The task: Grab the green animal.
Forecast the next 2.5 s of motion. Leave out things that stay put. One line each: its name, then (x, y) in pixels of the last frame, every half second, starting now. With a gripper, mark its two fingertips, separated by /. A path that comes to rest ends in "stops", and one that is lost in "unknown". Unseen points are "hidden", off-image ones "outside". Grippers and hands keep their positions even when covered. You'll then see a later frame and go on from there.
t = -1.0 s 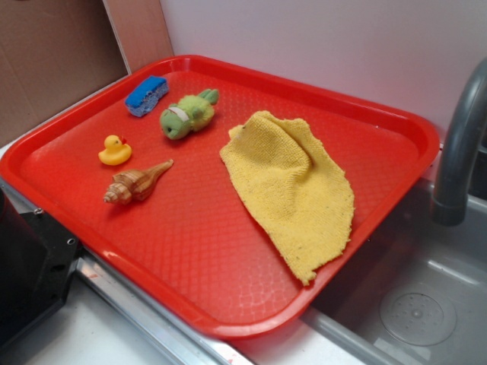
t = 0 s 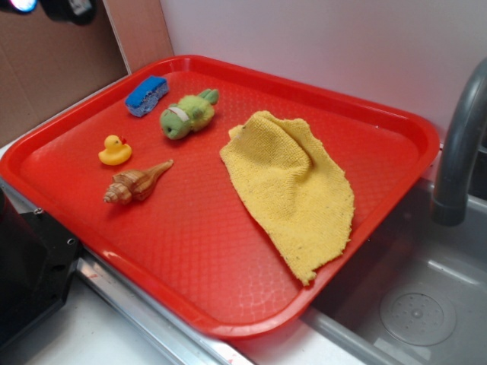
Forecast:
green plush turtle: (188, 115) (188, 115) (188, 115) (187, 111) (170, 90) (129, 33)
robot's right gripper: (45, 28)/(92, 37) (122, 59)/(164, 73) (165, 101)/(204, 119) (181, 125)/(216, 143) (168, 107)/(195, 114) (121, 58)/(152, 57)

